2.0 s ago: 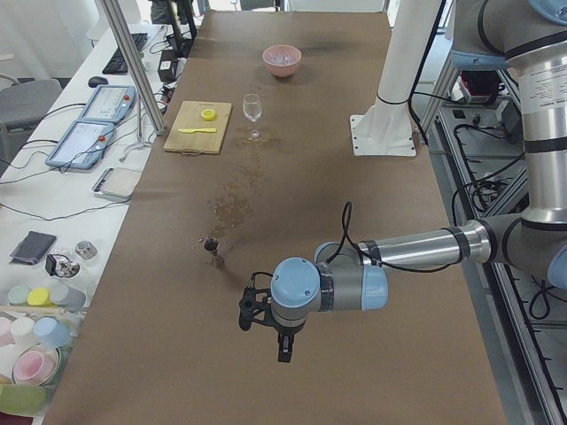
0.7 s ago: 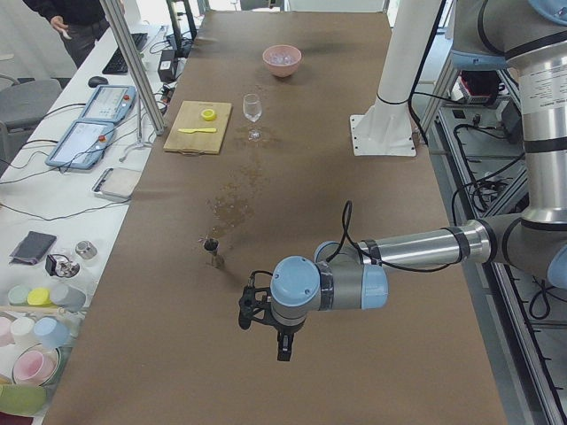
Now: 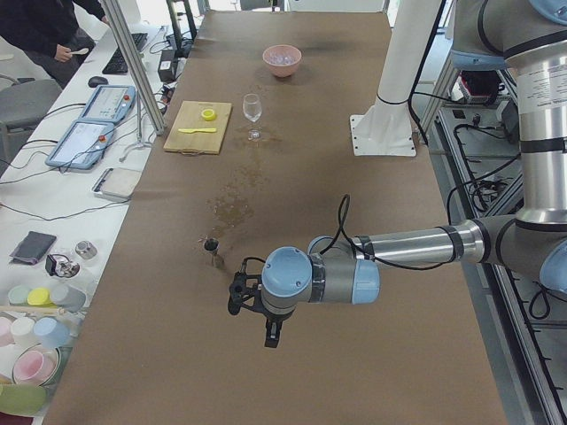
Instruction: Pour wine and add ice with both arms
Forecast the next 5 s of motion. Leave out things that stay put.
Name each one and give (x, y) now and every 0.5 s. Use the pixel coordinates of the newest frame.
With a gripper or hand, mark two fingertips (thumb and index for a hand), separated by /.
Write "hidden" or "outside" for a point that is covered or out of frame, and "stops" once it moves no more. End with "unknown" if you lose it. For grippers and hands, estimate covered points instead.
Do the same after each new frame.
hand on the left: (71, 50)/(72, 56) (84, 51)/(86, 57) (93, 52)/(97, 58) (94, 54)/(98, 60) (95, 59)/(99, 65) (96, 67)/(100, 73) (97, 74)/(101, 81) stops
hand on the right: (107, 19)/(112, 25) (120, 28)/(125, 33) (129, 35)/(135, 39) stops
robot's left gripper: (271, 337)/(277, 302) (250, 317)/(261, 284) (224, 291)/(242, 262) (208, 257)/(220, 226) (203, 232)/(207, 204) (207, 230)/(206, 206) (214, 242)/(209, 219) (215, 250)/(208, 228) (210, 247)/(204, 226) (211, 253)/(204, 233) (211, 259)/(205, 238)

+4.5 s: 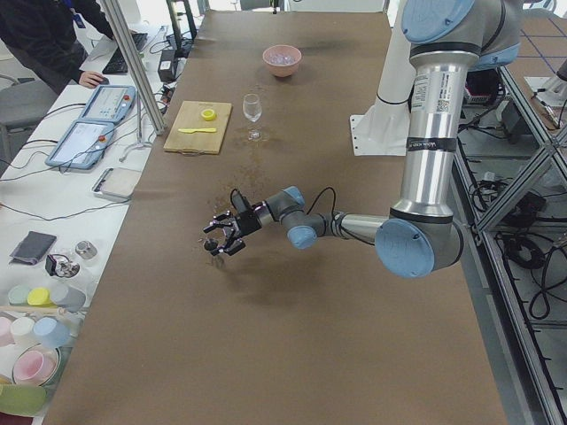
steel jigger: (214, 252) (214, 252) (214, 252) (214, 252) (214, 252) (214, 251) (213, 249) (213, 246) (212, 228) (221, 200) (233, 169)
hand on the left: (99, 74)/(104, 80) (99, 74)/(103, 80) (99, 74)/(103, 80) (98, 74)/(102, 81) (98, 74)/(102, 81) (98, 74)/(102, 81) (98, 74)/(101, 81) (98, 74)/(100, 81) (86, 69)/(83, 79) stops
hand on the right: (131, 35)/(136, 39) (131, 37)/(137, 40) (132, 38)/(137, 40) (132, 39)/(137, 41) (132, 39)/(137, 41) (132, 39)/(137, 41) (123, 37)/(129, 39) (108, 35)/(115, 35) stops
robot's left gripper: (211, 254)/(204, 233) (211, 259)/(205, 239) (211, 261)/(204, 241) (212, 263)/(206, 245) (209, 258)/(207, 249) (209, 258)/(208, 251) (209, 257)/(208, 250) (209, 252)/(207, 245) (207, 234)/(207, 227) (211, 205)/(212, 199) (224, 166)/(227, 161)

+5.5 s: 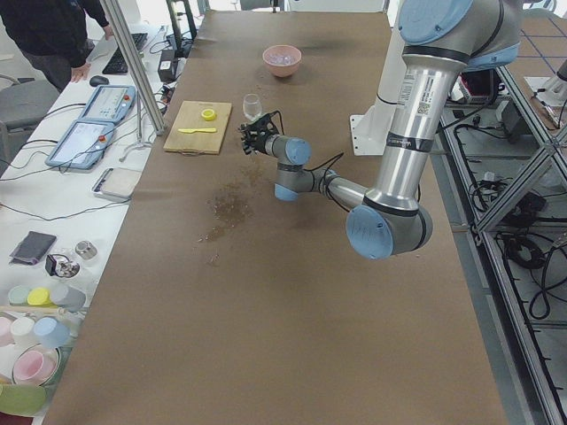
steel jigger: (245, 137) (251, 128) (257, 118) (257, 113) (255, 109) (255, 107) stops
robot's left gripper: (243, 140)/(249, 136) (257, 131)/(263, 129) (261, 119)/(267, 117) (258, 111)/(265, 109) (255, 111)/(261, 109) stops

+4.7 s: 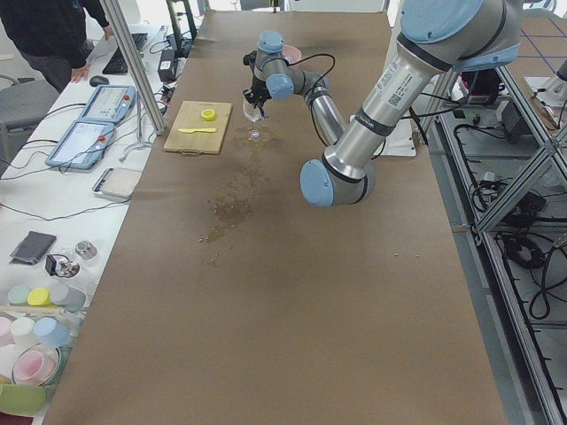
steel jigger: (256, 104) (255, 104) (255, 106) (256, 109) (256, 109) (257, 109) (258, 108) (259, 107) (260, 106) (254, 117) (247, 135)
robot's left gripper: (255, 108)/(261, 107) (251, 106)/(257, 105) (250, 107)/(256, 106) (252, 110)/(258, 110) (251, 109)/(257, 110) (253, 110)/(259, 111) (254, 109)/(260, 111) (254, 105)/(260, 107) (256, 104)/(262, 105) (251, 116)/(257, 116) (242, 134)/(248, 132)

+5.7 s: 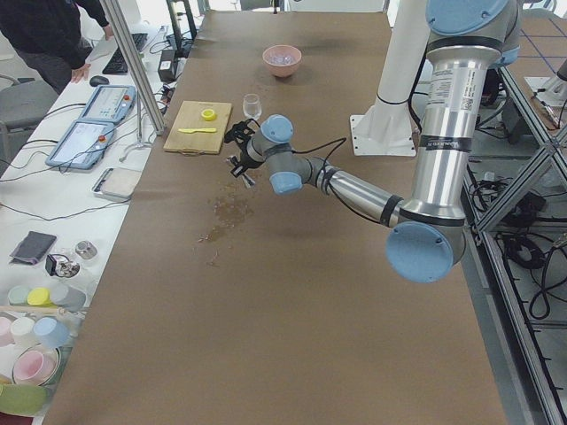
steel jigger: (241, 172) (226, 201) (211, 230) (202, 249) (202, 255) (209, 259) (216, 262) (221, 263) stops
hand on the left: (89, 67)/(86, 78) (89, 67)/(86, 78) (89, 67)/(86, 78) (84, 65)/(84, 76) (69, 61)/(73, 72) (47, 61)/(47, 68) (26, 61)/(23, 65) (18, 76)/(15, 81) (13, 87)/(10, 92) (11, 95)/(7, 101) (16, 98)/(13, 105)
hand on the right: (106, 38)/(112, 38) (106, 38)/(112, 38) (106, 38)/(112, 38) (106, 38)/(112, 38) (103, 37)/(108, 38) (91, 33)/(96, 37) (81, 30)/(84, 35) outside outside outside outside
robot's left gripper: (235, 176)/(240, 171) (220, 205)/(224, 198) (203, 238)/(204, 230) (199, 262)/(197, 254) (201, 263)/(198, 256) (210, 269)/(207, 262) (214, 272)/(211, 265) (218, 274)/(210, 256) (220, 273)/(211, 252) (220, 269)/(214, 248) (231, 266)/(228, 244)

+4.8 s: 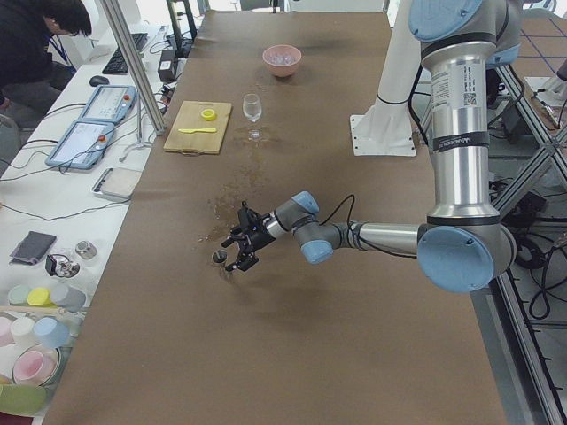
hand on the left: (9, 101)/(4, 107) (30, 94)/(29, 100) (42, 87)/(42, 93) (50, 85)/(49, 92) (53, 90)/(52, 96) (56, 94)/(55, 100) (55, 95)/(54, 101) (54, 95)/(54, 100) (54, 93)/(53, 99) (47, 85)/(47, 91) (41, 77)/(41, 82)
hand on the right: outside (58, 65)/(66, 69) (51, 69)/(56, 74) (49, 74)/(52, 79) (54, 77)/(57, 83) (59, 79)/(60, 86) stops
robot's left gripper: (227, 269)/(223, 247) (232, 261)/(232, 238) (228, 273)/(236, 248) (236, 292)/(248, 265) (243, 311)/(257, 281) (253, 308)/(261, 274) (255, 299)/(259, 265) stops
robot's right gripper: (275, 15)/(273, 7) (275, 15)/(272, 7) (275, 15)/(272, 7) (275, 15)/(273, 7) (274, 14)/(271, 6) (270, 16)/(269, 9) (273, 42)/(274, 33) (280, 57)/(280, 46) (281, 62)/(281, 54) stops

